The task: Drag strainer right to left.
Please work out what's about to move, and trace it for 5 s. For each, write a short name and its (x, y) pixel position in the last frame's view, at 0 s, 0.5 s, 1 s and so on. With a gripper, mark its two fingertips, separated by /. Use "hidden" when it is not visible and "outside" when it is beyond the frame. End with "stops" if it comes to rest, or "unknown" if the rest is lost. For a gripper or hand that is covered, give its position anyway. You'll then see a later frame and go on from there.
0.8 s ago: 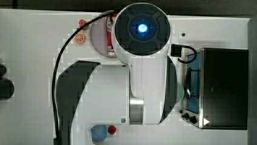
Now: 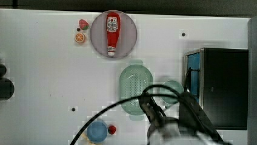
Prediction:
green oval strainer: (136, 90) (136, 90) (136, 90) (136, 91) (134, 91) (124, 89) (110, 90) (98, 89) (88, 88) (77, 86) (65, 85)
gripper: (167, 129)/(148, 100) (150, 102)/(139, 83) (140, 100)/(135, 82) (134, 93)/(131, 77) (129, 101)/(127, 85) (119, 99)/(117, 84) (103, 99)/(103, 83) (91, 101)/(90, 85) (77, 93)/(77, 77) (65, 95)/(66, 78) (55, 94)/(55, 78)

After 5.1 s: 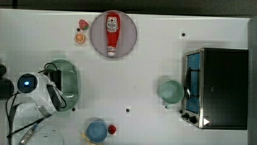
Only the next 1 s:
gripper: (53, 95)/(53, 79) (44, 96)/(44, 79) (57, 95)/(53, 79)

